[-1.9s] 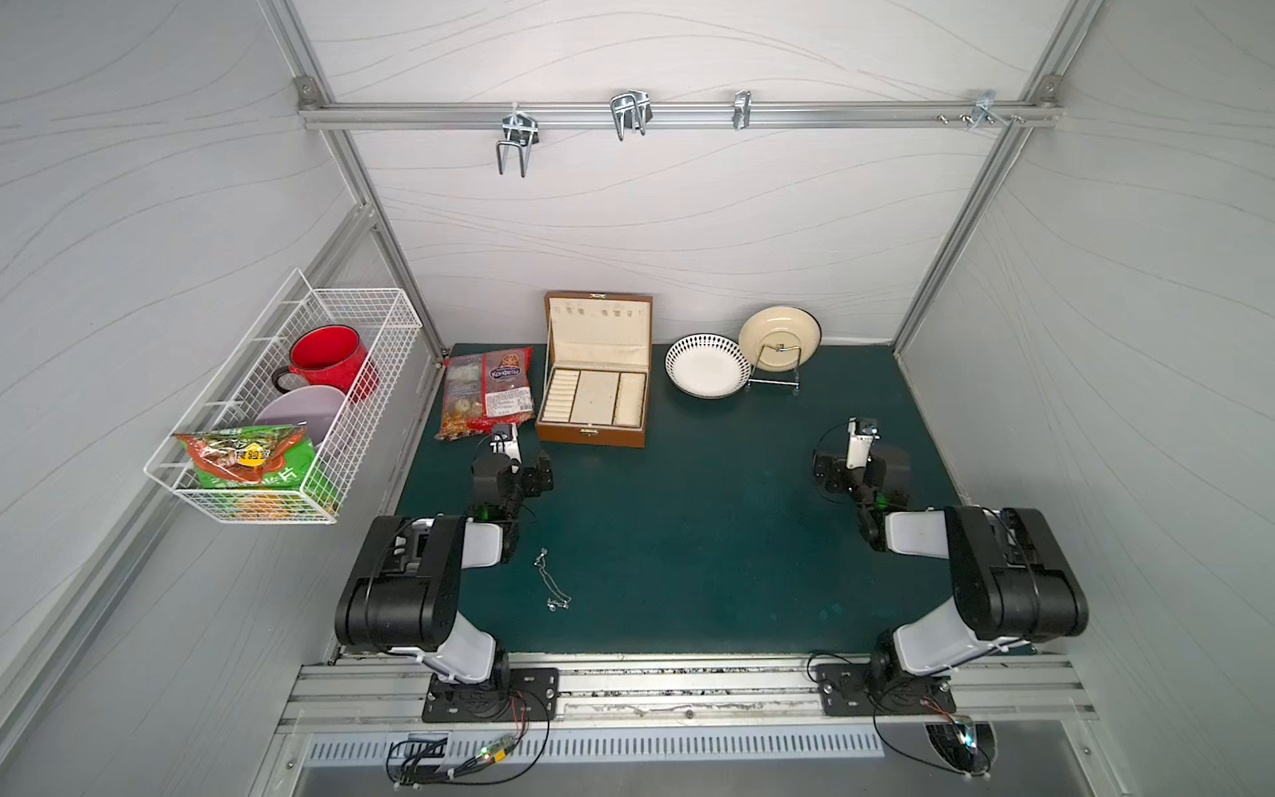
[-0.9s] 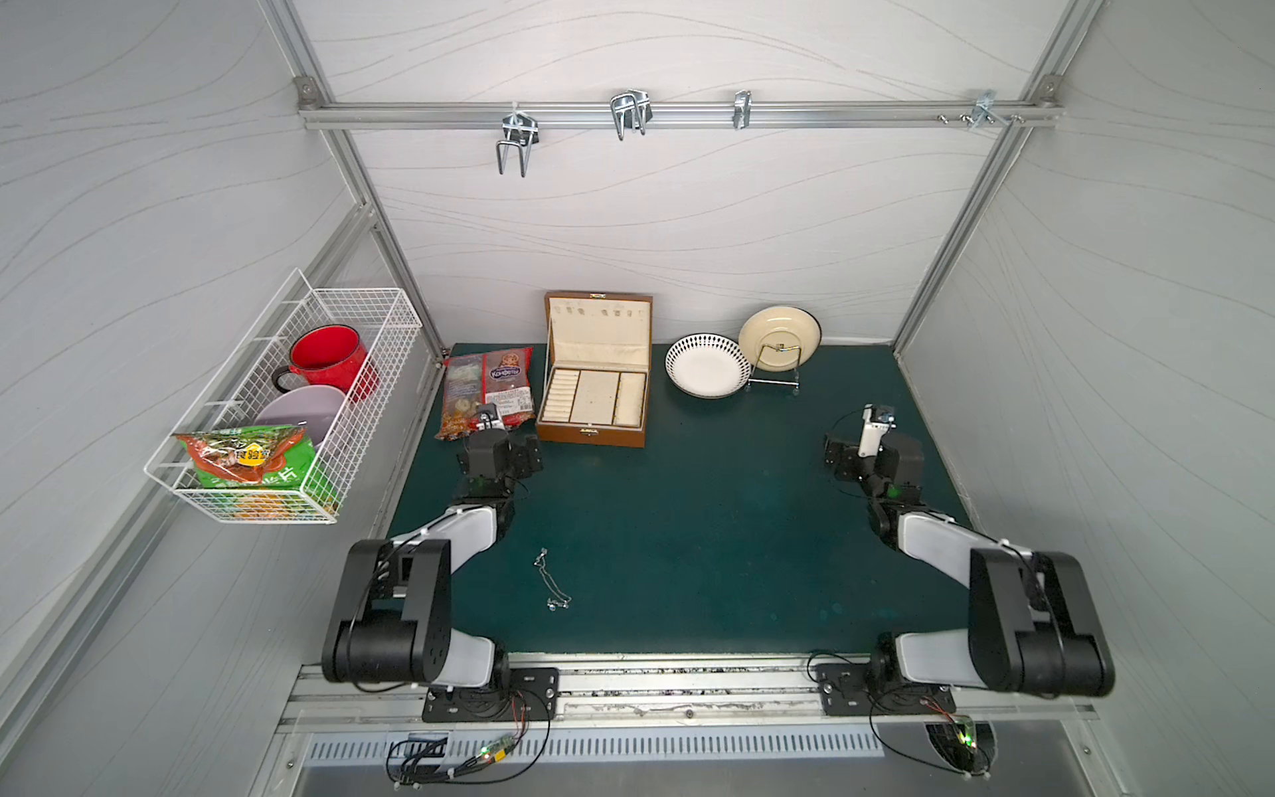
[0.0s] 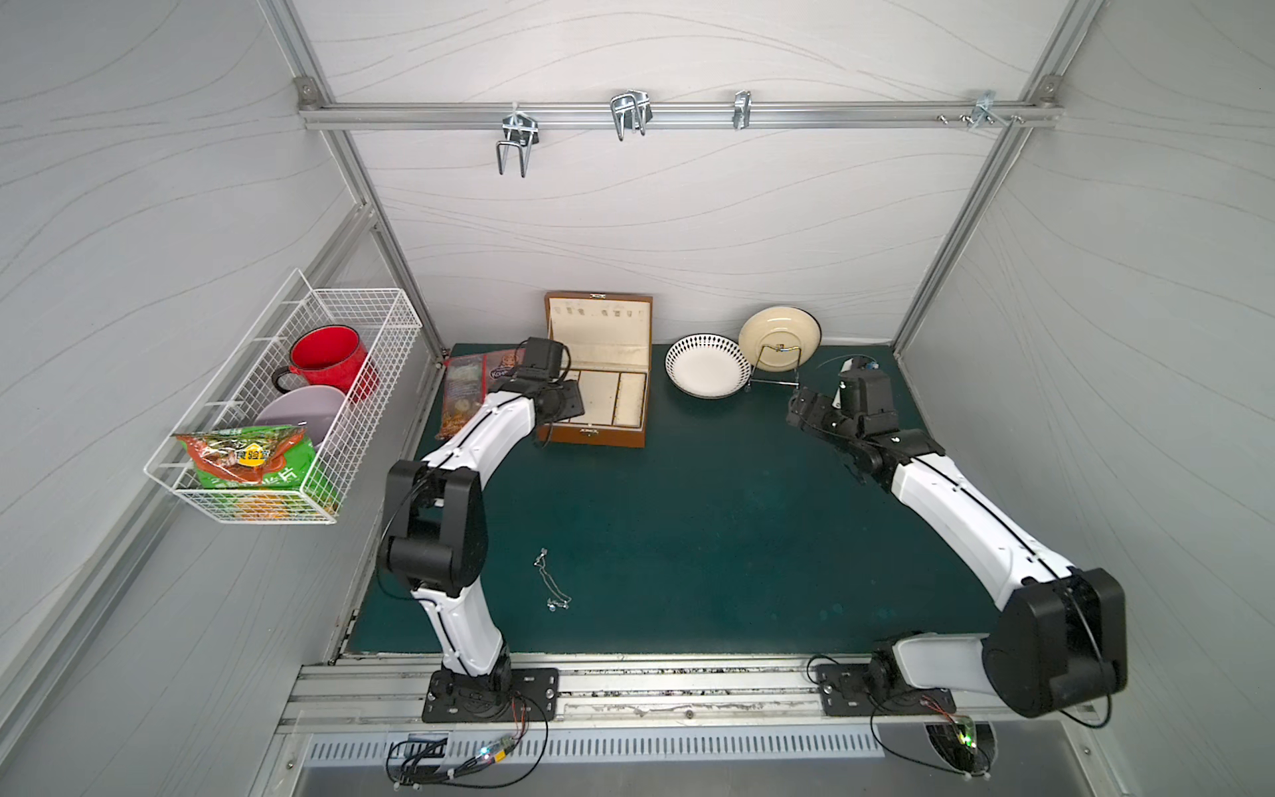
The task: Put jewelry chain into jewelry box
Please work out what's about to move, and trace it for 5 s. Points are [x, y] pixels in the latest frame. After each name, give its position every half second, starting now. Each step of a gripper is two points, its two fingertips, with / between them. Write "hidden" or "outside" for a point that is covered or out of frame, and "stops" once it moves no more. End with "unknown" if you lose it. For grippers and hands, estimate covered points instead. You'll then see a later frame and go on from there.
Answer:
brown jewelry box: [596, 371] [596, 371] [596, 371] [596, 371] [601, 385] [629, 419] [661, 454] [677, 472] stops
robot's left gripper: [551, 409]/[577, 402] [619, 412]/[638, 411] [635, 414]/[647, 414] [645, 421]/[648, 421] [650, 432]/[654, 431] [680, 471]/[685, 471] [733, 520]/[737, 519] [732, 532]/[750, 529] [662, 472]/[688, 466] [531, 540]/[551, 529] [536, 550]/[551, 543]
robot's right gripper: [792, 401]/[837, 420] [786, 415]/[832, 430] [797, 429]/[845, 444] [812, 445]/[862, 462] [823, 455]/[875, 474] [828, 459]/[879, 479] [833, 464]/[884, 486] [830, 469]/[881, 490] [780, 472]/[828, 481] [696, 485]/[743, 473] [699, 480]/[748, 466]

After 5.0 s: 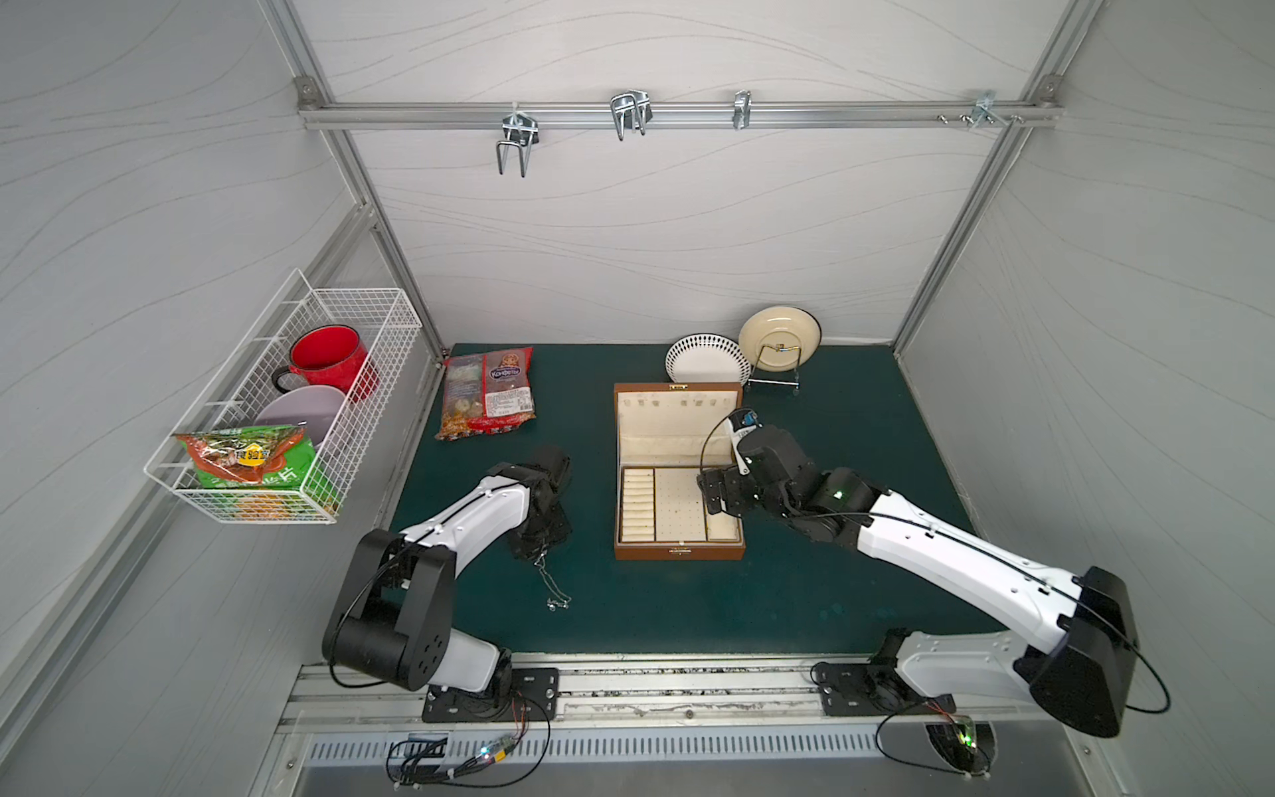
silver jewelry chain: [550, 582] [550, 582] [550, 578] [553, 540] [577, 447] [593, 440] [601, 449] [614, 451] stops
robot's left gripper: [536, 550]/[551, 543] [536, 557]/[549, 550] [541, 551]/[541, 551] [553, 480]/[553, 480] [565, 416]/[565, 416] [593, 381]/[593, 381] [604, 381]/[604, 381] stops
robot's right gripper: [699, 480]/[748, 466] [704, 476]/[753, 463] [705, 475]/[754, 463] [701, 471]/[750, 458] [679, 463]/[715, 445] [654, 463]/[673, 444] [638, 453]/[653, 435] [630, 447]/[642, 430] [617, 441]/[629, 425] stops

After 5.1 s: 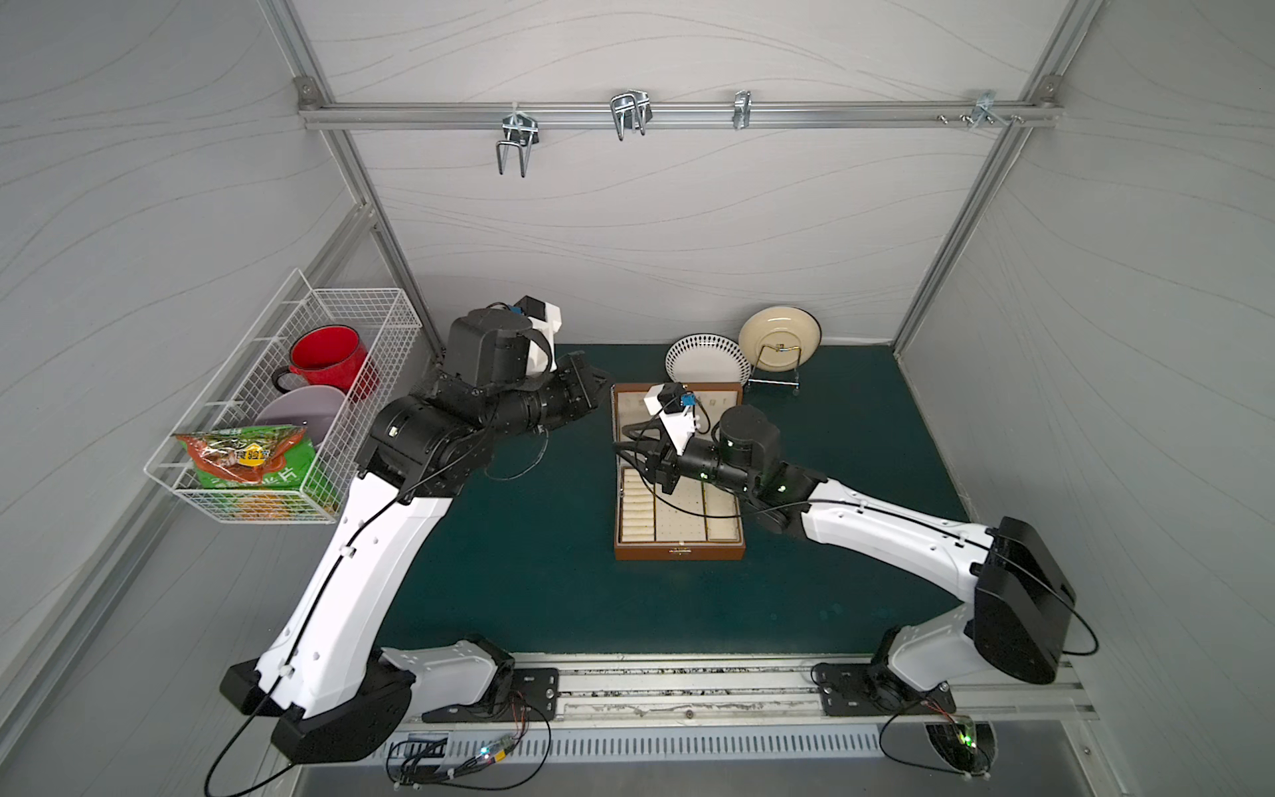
silver jewelry chain: [614, 450] [612, 450] [614, 450] [614, 448] [614, 448] [616, 446] [613, 442] [628, 450] [645, 447] [657, 447] [675, 449]
robot's left gripper: [613, 381]/[613, 381] [613, 381]/[613, 381] [613, 381]/[613, 381] [613, 380]/[613, 380] [614, 378]/[614, 378] [614, 378]/[614, 378] [606, 385]/[606, 385] [600, 419]/[600, 419] [613, 421]/[613, 421] [619, 437]/[620, 436] [635, 440]/[643, 431]
robot's right gripper: [612, 448]/[622, 432] [608, 453]/[616, 440] [609, 451]/[615, 440] [607, 448]/[613, 438] [607, 446]/[612, 438] [609, 442]/[610, 441] [613, 443]/[613, 442] [650, 452]/[651, 451] [673, 448]/[674, 448] [678, 447]/[679, 446] [692, 442]/[693, 441]

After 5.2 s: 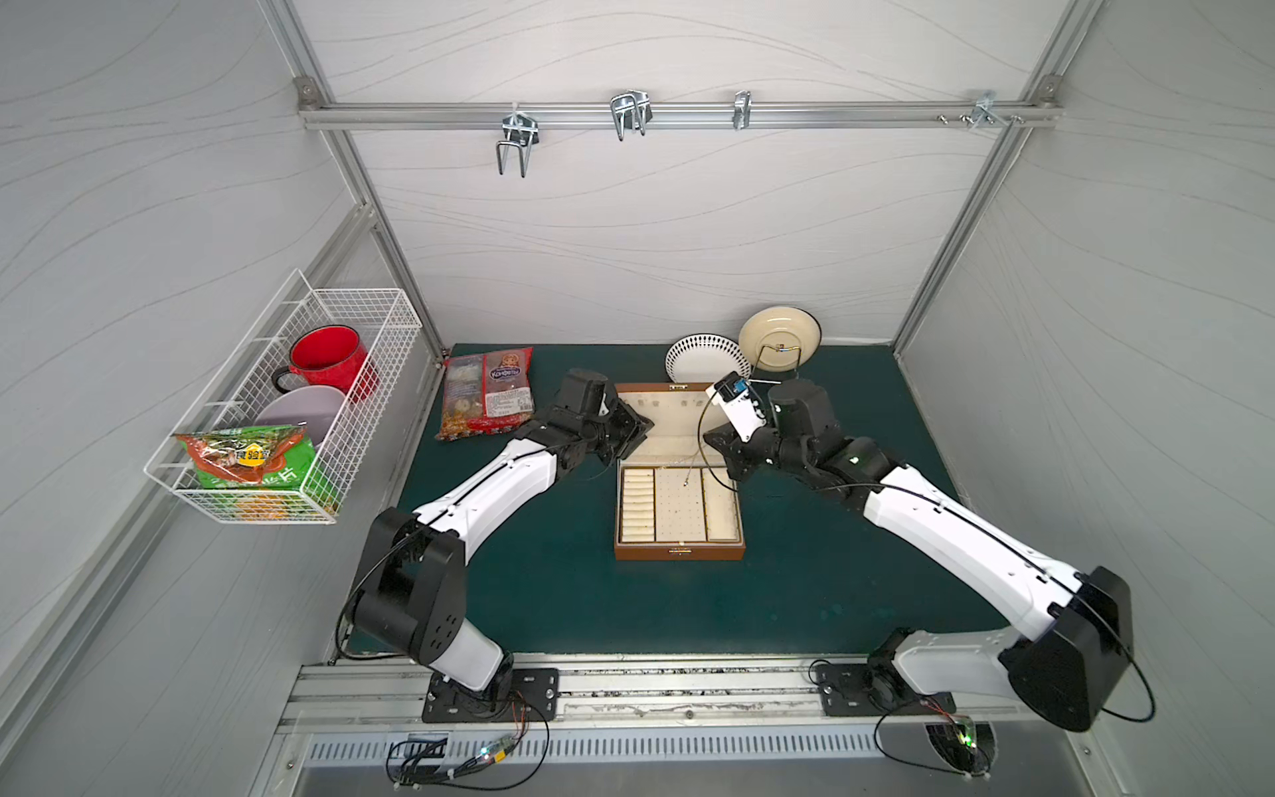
robot's left gripper: [645, 434]/[652, 423] [648, 416]/[655, 401] [653, 414]/[659, 401] [654, 411]/[659, 401] [655, 411]/[658, 404] [654, 414]/[658, 404] [657, 389]/[666, 381] [664, 431]/[671, 430] [682, 445]/[689, 446] stops

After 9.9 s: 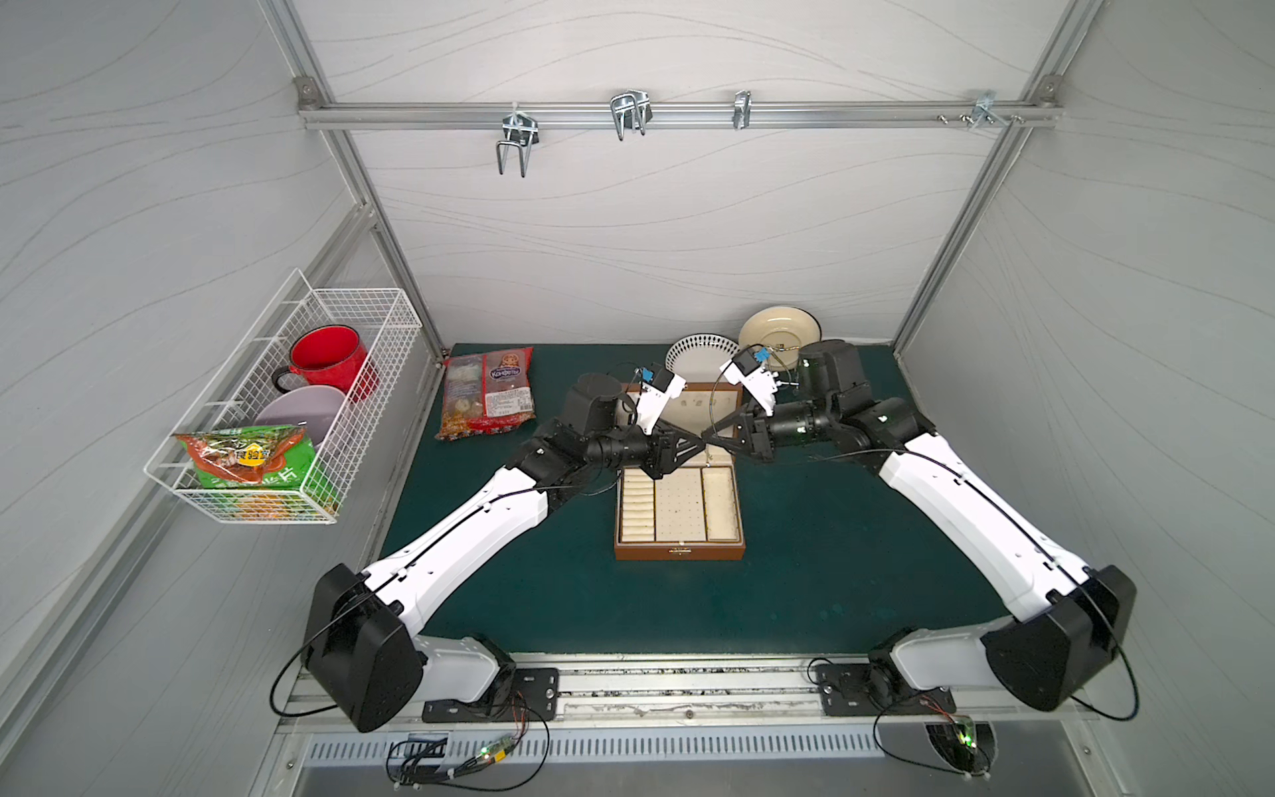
silver jewelry chain: [701, 456] [700, 456] [696, 454] [680, 444] [664, 433] [656, 421] stops
robot's left gripper: [699, 441]/[706, 446] [702, 443]/[705, 445] [697, 437]/[697, 437] [663, 432]/[663, 432] [647, 421]/[647, 421] [643, 411]/[643, 411] stops
robot's right gripper: [703, 437]/[703, 436] [703, 437]/[703, 436] [703, 435]/[704, 435] [684, 434]/[685, 433] [665, 417]/[666, 417] [661, 408]/[662, 408] stops

